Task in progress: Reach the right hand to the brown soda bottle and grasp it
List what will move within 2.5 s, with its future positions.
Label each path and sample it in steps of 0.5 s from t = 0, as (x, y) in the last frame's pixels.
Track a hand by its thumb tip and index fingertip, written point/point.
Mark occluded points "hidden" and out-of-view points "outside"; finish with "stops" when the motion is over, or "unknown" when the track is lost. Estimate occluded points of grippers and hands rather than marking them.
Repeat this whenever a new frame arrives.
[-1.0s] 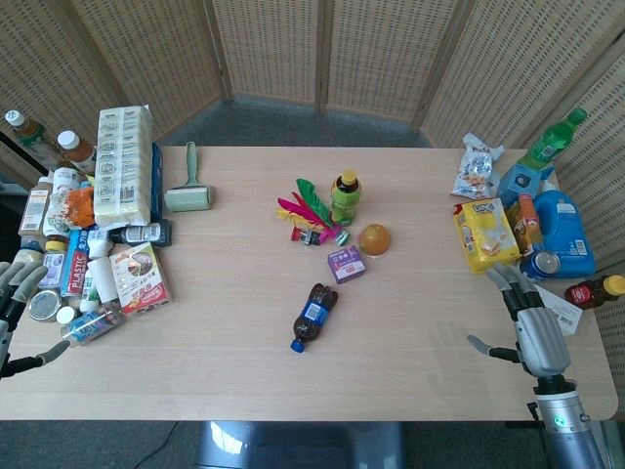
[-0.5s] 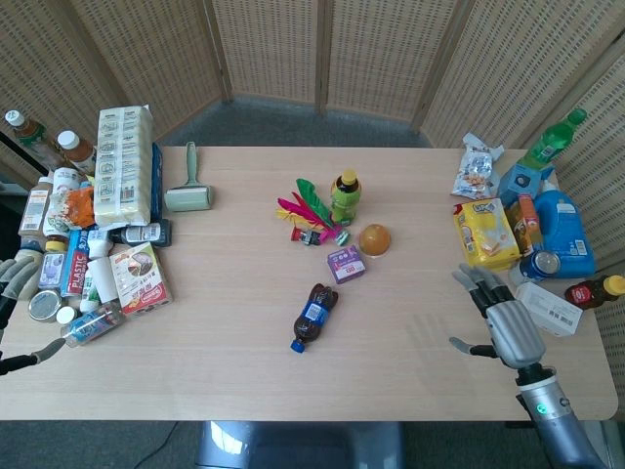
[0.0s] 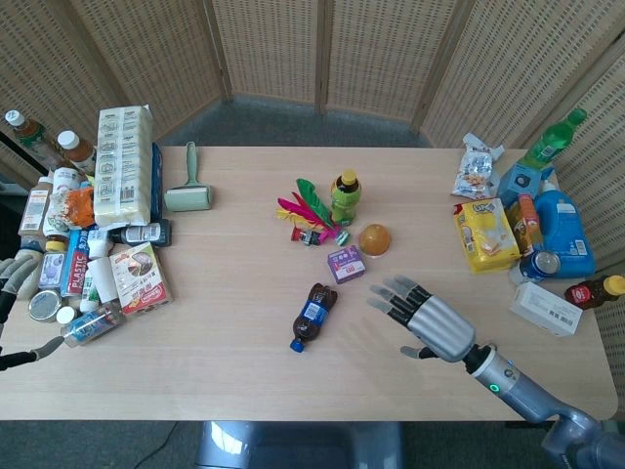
brown soda bottle with blue cap: (314, 316) (314, 316) (314, 316) (314, 316) (319, 316) (339, 316)
right robot hand: (401, 349)/(368, 301) (359, 350)/(309, 322) (334, 330)/(283, 315) (327, 324)/(284, 310) (326, 324)/(296, 316) (339, 322)/(316, 320)

